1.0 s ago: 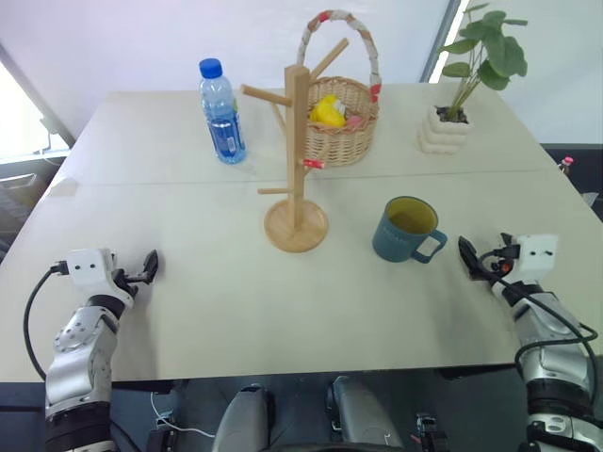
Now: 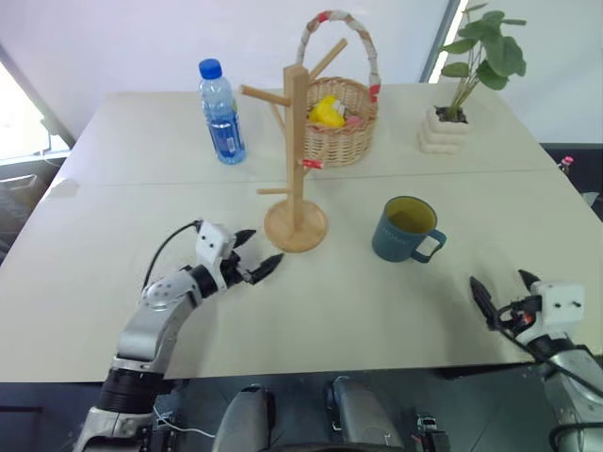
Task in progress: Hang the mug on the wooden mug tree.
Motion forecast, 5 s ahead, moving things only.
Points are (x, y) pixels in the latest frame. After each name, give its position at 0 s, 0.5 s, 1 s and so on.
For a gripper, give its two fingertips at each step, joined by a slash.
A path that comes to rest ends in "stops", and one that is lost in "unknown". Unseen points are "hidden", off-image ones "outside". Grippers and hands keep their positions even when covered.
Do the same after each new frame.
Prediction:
blue mug with yellow interior: (408, 229) (408, 229) (408, 229) (407, 245) (367, 241) (342, 222) (323, 202) (316, 196) (308, 197) stops
left gripper: (256, 230)/(284, 253) (315, 250)/(333, 290) (320, 248)/(339, 291) (319, 245)/(340, 287) (290, 234)/(312, 271) (263, 216)/(288, 249) (238, 199)/(268, 228) (245, 193)/(272, 224) (246, 188)/(273, 221) (249, 185)/(277, 218) (235, 188)/(264, 216)
right gripper: (471, 276)/(519, 270) (419, 253)/(466, 253) (419, 243)/(467, 243) (431, 247)/(441, 244) (387, 222)/(395, 215) (360, 195)/(367, 187) (338, 172)/(345, 163) (331, 167)/(337, 157) (319, 171)/(326, 162) (318, 170)/(332, 141) (383, 191)/(399, 165)

